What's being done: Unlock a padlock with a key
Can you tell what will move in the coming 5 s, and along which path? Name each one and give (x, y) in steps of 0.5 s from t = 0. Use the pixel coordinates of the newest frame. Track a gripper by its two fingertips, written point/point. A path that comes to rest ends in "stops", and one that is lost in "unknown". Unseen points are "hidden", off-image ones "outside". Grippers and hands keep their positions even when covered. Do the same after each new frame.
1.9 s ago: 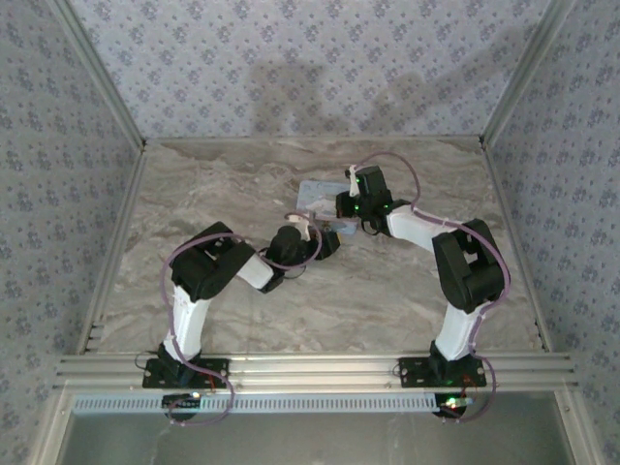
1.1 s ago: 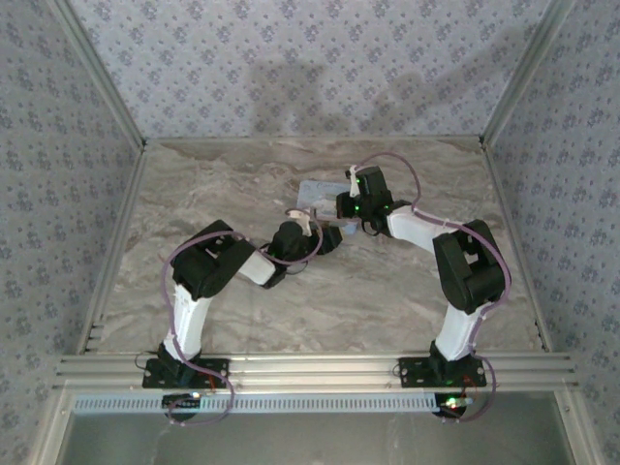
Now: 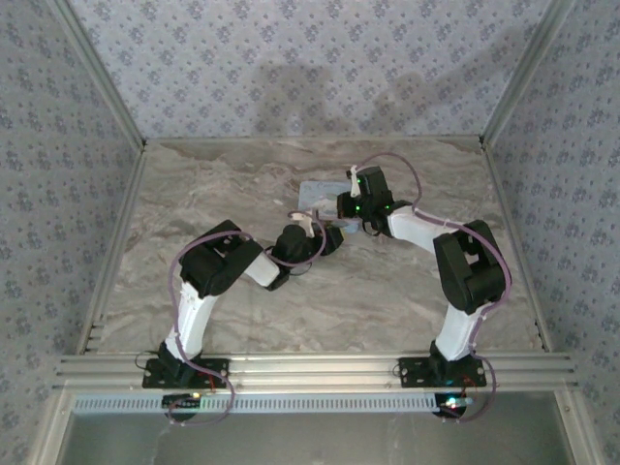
robot's right gripper: (338, 198)/(339, 198) (339, 198)/(339, 198) (339, 198)/(339, 198) (340, 198)/(341, 198) (348, 197)/(349, 197) (376, 218)/(376, 218) (361, 240)/(361, 240) (350, 245)/(350, 245) (342, 244)/(343, 245) (341, 241)/(341, 241) (342, 239)/(342, 239)

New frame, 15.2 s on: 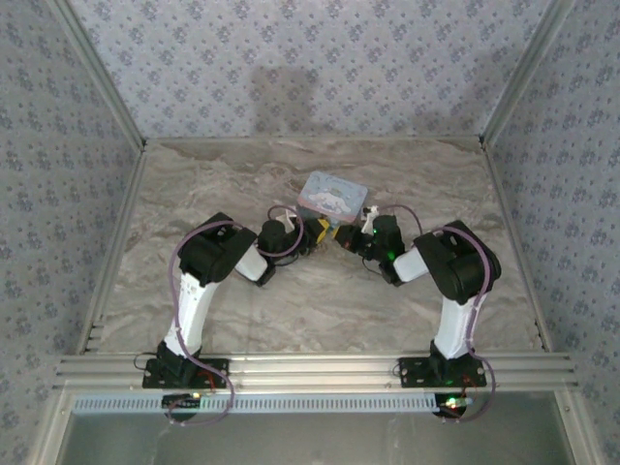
light blue cartoon tin box: (331, 201) (331, 201) (330, 201) (334, 202) (337, 204) (340, 205) stops
robot's left gripper: (330, 223)/(330, 222) (327, 220)/(327, 219) (330, 224)/(330, 223) (334, 230)/(334, 229) (334, 231)/(334, 230) (334, 232)/(335, 231) (335, 232)/(335, 231) (332, 238)/(335, 232) (311, 242)/(315, 234) (291, 226)/(297, 218) (289, 223)/(297, 215)
robot's right gripper: (332, 229)/(333, 229) (330, 224)/(330, 225) (330, 228)/(333, 231) (332, 238)/(339, 239) (327, 244)/(338, 240) (327, 245)/(336, 240) (332, 245)/(333, 245) (326, 248)/(327, 248) (330, 249)/(330, 249) (335, 249)/(337, 248) (336, 245)/(345, 240)

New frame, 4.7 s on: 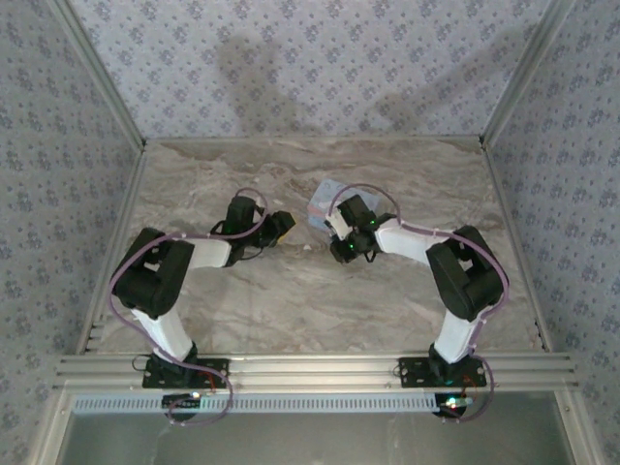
robot's left gripper: (290, 225)/(297, 217) (289, 217)/(298, 209) (292, 195)/(304, 187) (293, 195)/(306, 187) (294, 194)/(307, 186) (298, 197)/(311, 190) (300, 199)/(313, 192) (280, 207)/(293, 199) (267, 214)/(281, 206) (261, 216)/(276, 208) (254, 217)/(268, 209)
robot's right gripper: (334, 250)/(340, 246) (336, 239)/(345, 234) (335, 250)/(345, 245) (333, 249)/(343, 244) (336, 244)/(336, 243) (334, 244)/(334, 244) (322, 236)/(322, 235) (308, 236)/(320, 228) (308, 239)/(322, 231) (312, 237)/(320, 233) (279, 266)/(285, 261)

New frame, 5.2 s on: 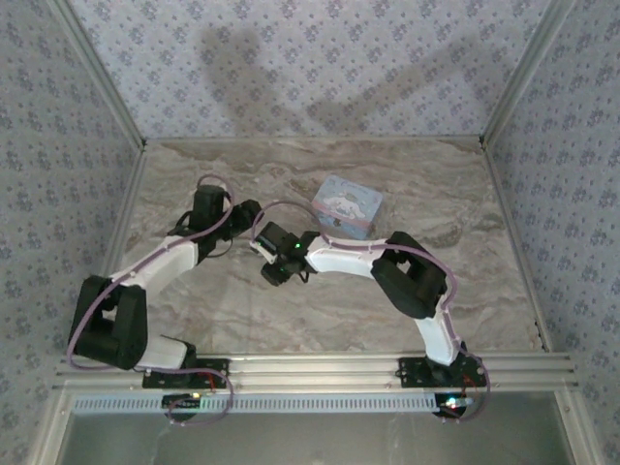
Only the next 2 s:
robot's left gripper: (246, 214)/(260, 205) (233, 218)/(257, 204) (206, 217)/(238, 208) (169, 221)/(203, 213) (169, 236)/(201, 229)
robot's right gripper: (267, 273)/(276, 263) (276, 261)/(300, 240) (372, 212)/(408, 210) (424, 222)/(459, 229) (420, 221)/(454, 225)

